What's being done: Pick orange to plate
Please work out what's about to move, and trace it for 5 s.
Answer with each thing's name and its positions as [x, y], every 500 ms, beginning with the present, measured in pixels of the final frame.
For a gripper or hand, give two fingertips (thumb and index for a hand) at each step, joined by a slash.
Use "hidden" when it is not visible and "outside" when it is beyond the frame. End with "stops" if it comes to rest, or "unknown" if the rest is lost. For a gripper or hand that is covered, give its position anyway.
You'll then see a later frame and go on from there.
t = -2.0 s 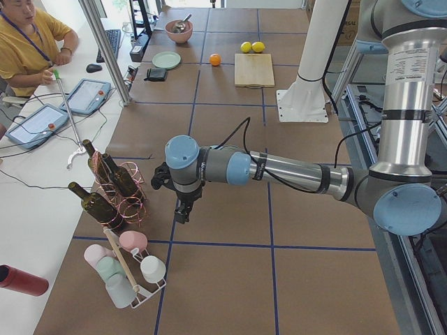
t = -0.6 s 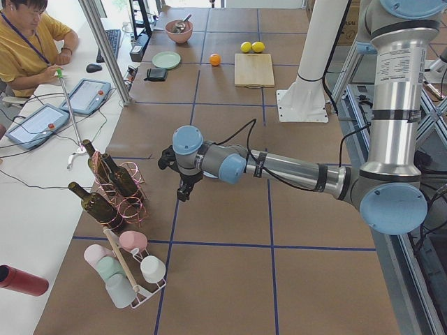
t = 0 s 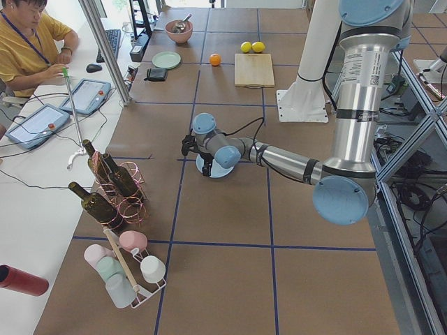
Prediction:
light blue plate: [215, 164] [215, 164] [215, 164] [215, 160] [217, 134] [219, 107] [223, 98] stops
left gripper: [206, 176]/[207, 172] [209, 180]/[210, 175] [211, 182]/[212, 177] [211, 174]/[212, 172] [213, 146]/[214, 144] [216, 117]/[216, 115] [220, 109]/[220, 106] [222, 110]/[222, 108] [221, 106]/[221, 103] [219, 102]/[219, 98] [220, 102]/[220, 98]
right gripper: outside outside [213, 8]/[214, 6] [213, 8]/[214, 6] [213, 8]/[214, 6] [213, 8]/[214, 6] [213, 8]/[214, 6] [214, 15]/[214, 13] [215, 32]/[216, 28] [216, 48]/[217, 44] [216, 54]/[217, 50]
hand on the left: [64, 66]/[66, 70] [68, 66]/[72, 69] [72, 65]/[77, 68] [72, 64]/[77, 67] [72, 61]/[76, 65] [71, 59]/[76, 63] [71, 57]/[75, 62] [71, 58]/[75, 62] [69, 61]/[73, 63] stops

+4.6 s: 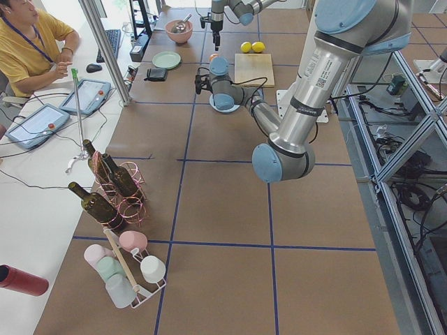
left gripper: [219, 102]/[219, 98] [220, 102]/[220, 98] [220, 102]/[220, 98] [220, 102]/[220, 98] [220, 102]/[220, 98] [221, 100]/[221, 96] [222, 99]/[222, 95] [221, 100]/[221, 96] [217, 103]/[218, 99] [214, 106]/[215, 102] [207, 122]/[209, 117]
right gripper: [217, 50]/[217, 46] [216, 55]/[216, 50] [215, 59]/[216, 55] [215, 62]/[215, 57] [214, 63]/[215, 58] [217, 66]/[217, 61] [219, 69]/[219, 65] [221, 75]/[222, 70] [224, 82]/[225, 77] [227, 88]/[228, 84] [222, 71]/[223, 66]
hand on the left: [67, 64]/[72, 64] [68, 62]/[72, 64] [68, 61]/[73, 64] [68, 61]/[73, 64] [68, 61]/[73, 64] [54, 45]/[59, 46] [40, 30]/[45, 28] [35, 26]/[39, 23] [33, 26]/[37, 22] [32, 26]/[35, 22] [29, 27]/[33, 21]

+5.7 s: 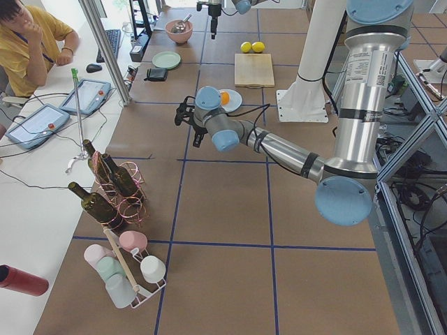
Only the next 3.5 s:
left gripper: [196, 147]/[199, 143] [192, 171]/[196, 167] [189, 195]/[192, 190] [187, 216]/[190, 211] [191, 220]/[195, 216] [193, 224]/[196, 219] [197, 228]/[200, 223] [201, 232]/[203, 226]

